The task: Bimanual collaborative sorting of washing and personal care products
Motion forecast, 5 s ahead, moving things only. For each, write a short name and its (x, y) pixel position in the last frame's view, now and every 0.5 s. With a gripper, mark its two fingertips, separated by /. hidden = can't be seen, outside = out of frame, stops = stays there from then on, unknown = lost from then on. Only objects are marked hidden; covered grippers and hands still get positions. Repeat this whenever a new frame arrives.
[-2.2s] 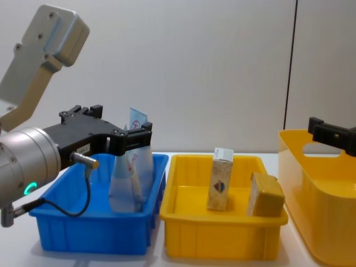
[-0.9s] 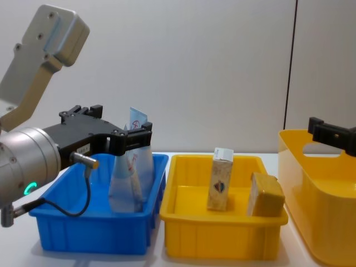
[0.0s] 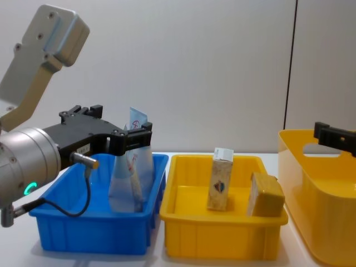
right gripper: (318, 131)/(355, 122) (296, 145)/(334, 139) (274, 159)/(311, 155) (251, 173)/(287, 170) (236, 179)/(271, 174) (231, 180)/(266, 174) (237, 171)/(273, 166) (243, 158)/(281, 153) (240, 156)/(279, 151) (234, 157)/(274, 152) (238, 174)/(279, 168)

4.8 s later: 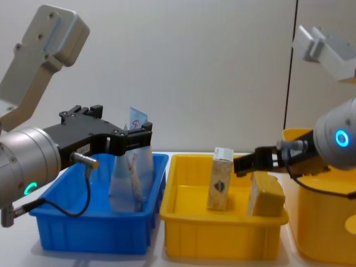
yellow and white soap pack: (265, 200) (265, 200) (265, 200) (265, 200) (265, 200) (265, 200) (266, 200) (266, 199) (266, 197) (274, 174) (309, 128)
tall yellow basket with handles: (325, 195) (325, 195) (326, 194) (327, 193) (326, 191) (320, 181) (321, 181) (324, 187) (327, 193) (328, 196) (328, 196)
right gripper: (236, 167)/(277, 162) (241, 184)/(282, 178) (247, 185)/(288, 179) (248, 185)/(288, 179) (246, 186)/(287, 179) (244, 189)/(285, 181) (249, 188)/(277, 182) (253, 183)/(275, 179) (256, 178)/(274, 174) (272, 149)/(288, 146) (312, 104)/(327, 101)

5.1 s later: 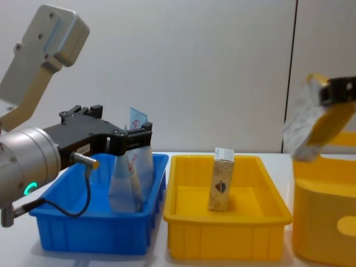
yellow and white soap pack: (318, 118) hidden hidden hidden (354, 226) (352, 229) stops
light blue and white tube: (126, 177) (126, 177) (126, 177) (126, 177) (126, 177) (126, 177) (126, 177) (126, 177) (126, 177) (128, 176) (132, 174)
left gripper: (98, 112)/(148, 133) (98, 112)/(148, 133) (98, 112)/(148, 133) (98, 112)/(148, 133) (98, 114)/(148, 134) (98, 125)/(149, 146) (97, 142)/(148, 160) (104, 151)/(151, 165) (114, 155)/(147, 165) (120, 157)/(140, 164) (126, 154)/(144, 160)

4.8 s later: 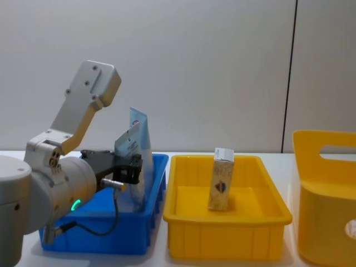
light blue and white tube: (128, 176) (139, 170) (140, 161) (135, 121) (147, 68) (174, 59) (204, 65) (221, 68) (226, 71) (234, 77) (240, 77)
left gripper: (121, 157)/(139, 164) (133, 148)/(151, 154) (137, 138)/(155, 144) (132, 100)/(150, 105) (140, 45)/(158, 48) (163, 34)/(180, 36) (194, 42)/(211, 42) (213, 43)/(229, 45) (219, 47)/(235, 49) (226, 54)/(243, 56) (235, 52)/(252, 54)
right gripper: outside outside outside outside outside (327, 118)/(355, 101) (276, 114)/(320, 93) (238, 125)/(275, 93) (237, 122)/(273, 89) (231, 117)/(268, 84) (223, 122)/(259, 92)

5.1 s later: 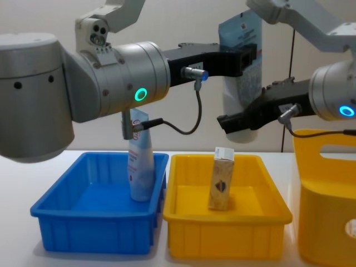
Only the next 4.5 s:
light blue and white tube: (241, 77) (243, 76) (246, 76) (250, 78) (253, 79) hidden hidden hidden (355, 125) (355, 124)
left gripper: (236, 51)/(254, 53) (240, 49)/(257, 50) (237, 47)/(263, 50) (232, 46)/(270, 50) (226, 44)/(278, 51) stops
right gripper: (221, 123)/(256, 94) (221, 123)/(250, 98) (223, 124)/(250, 101) (228, 125)/(254, 102) (232, 126)/(258, 103) outside outside outside (350, 157)/(355, 136) (346, 161)/(355, 139)

